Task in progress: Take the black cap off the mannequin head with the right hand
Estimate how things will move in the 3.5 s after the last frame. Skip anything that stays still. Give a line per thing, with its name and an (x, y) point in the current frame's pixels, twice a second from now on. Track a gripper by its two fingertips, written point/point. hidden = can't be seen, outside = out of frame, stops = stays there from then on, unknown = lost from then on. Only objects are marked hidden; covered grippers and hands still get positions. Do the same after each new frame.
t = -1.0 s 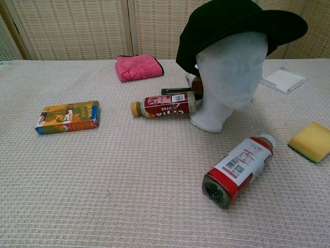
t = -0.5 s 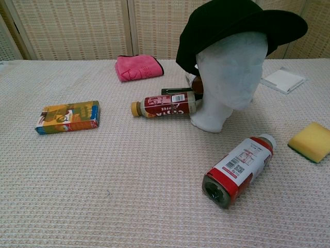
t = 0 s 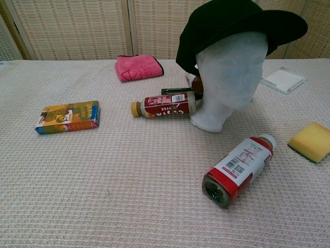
black baseball cap: (235, 28) (235, 28) (235, 28) (237, 20) (247, 5) (279, 15) (303, 54) (298, 83)
right gripper: outside (309, 41)/(300, 3) (275, 37)/(280, 12) (252, 28)/(262, 20) outside outside outside (327, 71)/(317, 60)

